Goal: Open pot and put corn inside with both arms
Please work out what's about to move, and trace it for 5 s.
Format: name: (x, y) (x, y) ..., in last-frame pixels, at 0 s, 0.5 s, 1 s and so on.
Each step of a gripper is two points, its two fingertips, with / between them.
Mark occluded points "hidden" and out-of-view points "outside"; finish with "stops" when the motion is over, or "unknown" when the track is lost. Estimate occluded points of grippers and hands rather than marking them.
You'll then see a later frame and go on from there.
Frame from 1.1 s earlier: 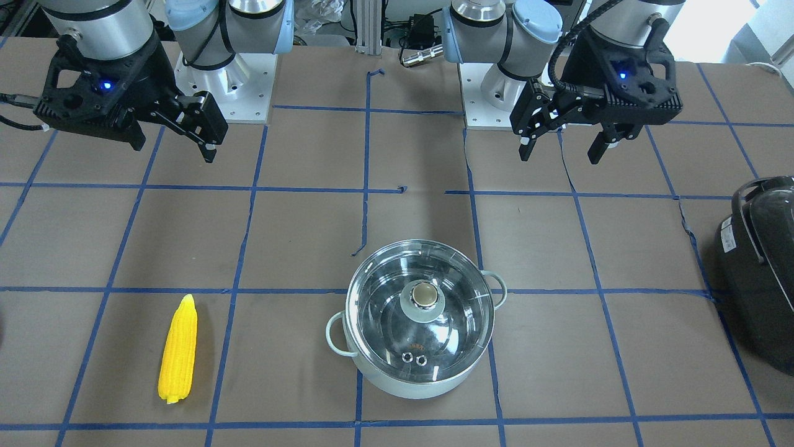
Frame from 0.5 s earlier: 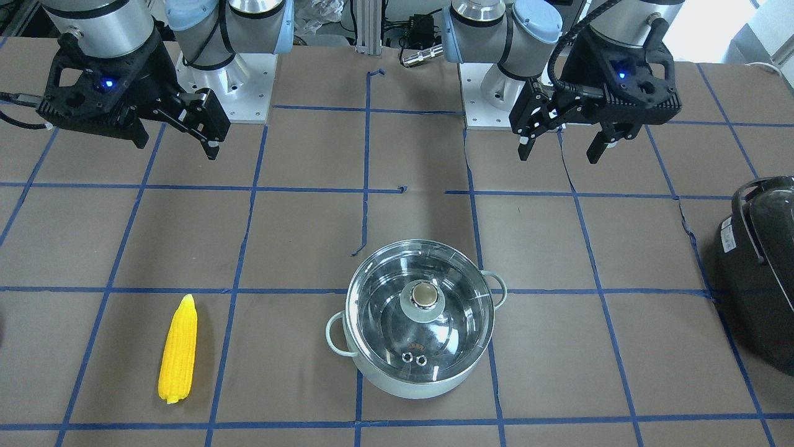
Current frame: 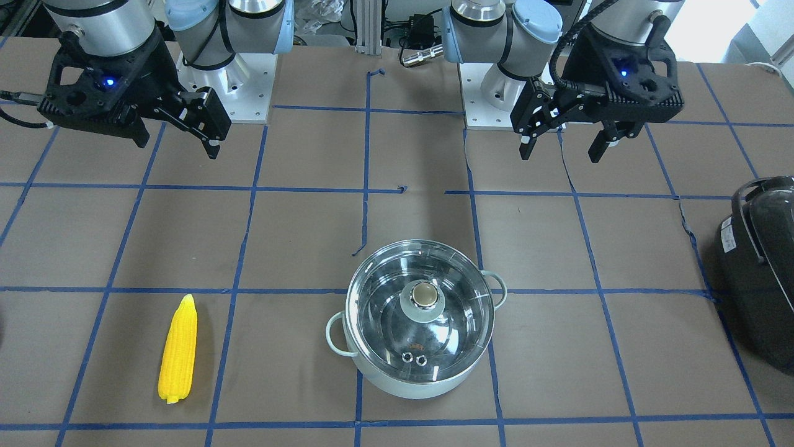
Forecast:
yellow corn cob: (179, 350) (179, 350) (179, 350) (179, 350) (179, 350) (179, 350) (179, 350) (179, 350) (179, 350) (213, 346) (256, 341)
glass pot lid: (419, 309) (419, 309) (419, 309) (419, 309) (419, 309) (419, 309) (419, 309) (418, 309) (421, 307) (474, 304) (541, 302)
robot's left gripper: (589, 162)/(526, 160) (588, 177)/(526, 179) (540, 231)/(475, 236) (453, 286)/(394, 295) (449, 305)/(394, 311) (449, 306)/(405, 311) (446, 301)/(403, 305) (436, 300)/(406, 303) (447, 291)/(416, 294) (552, 280)/(519, 282) (644, 294)/(615, 297)
robot's right gripper: (213, 154)/(148, 144) (211, 156)/(146, 145) (210, 159)/(144, 148) (201, 166)/(137, 156) (199, 200)/(136, 192) (207, 260)/(149, 253) (182, 307)/(128, 300) (200, 337)/(152, 332) (205, 350)/(159, 347) (193, 348)/(169, 347) (193, 349)/(167, 349)

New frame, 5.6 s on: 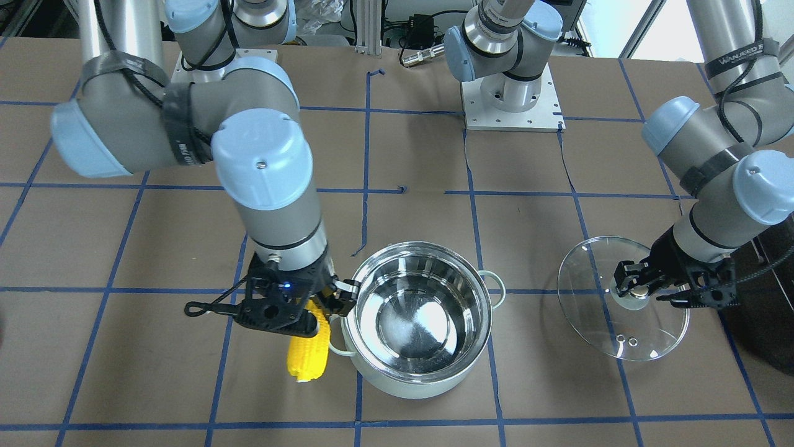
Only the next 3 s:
yellow corn cob: (310, 335) (366, 324) (417, 315) (417, 324) stops
glass pot lid: (623, 298) (616, 299) (609, 300) (602, 304) stops
robot's left gripper: (643, 292)/(619, 294) (627, 296)/(604, 297) (629, 293)/(606, 295) (639, 292)/(601, 294) (642, 271)/(594, 275) (583, 224)/(527, 230) (550, 198)/(492, 203)
robot's right gripper: (329, 317)/(308, 314) (412, 303)/(393, 299) (428, 298)/(410, 295) (437, 297)/(387, 288) (378, 287)/(320, 279) (258, 240)/(194, 231) (227, 185)/(165, 174)

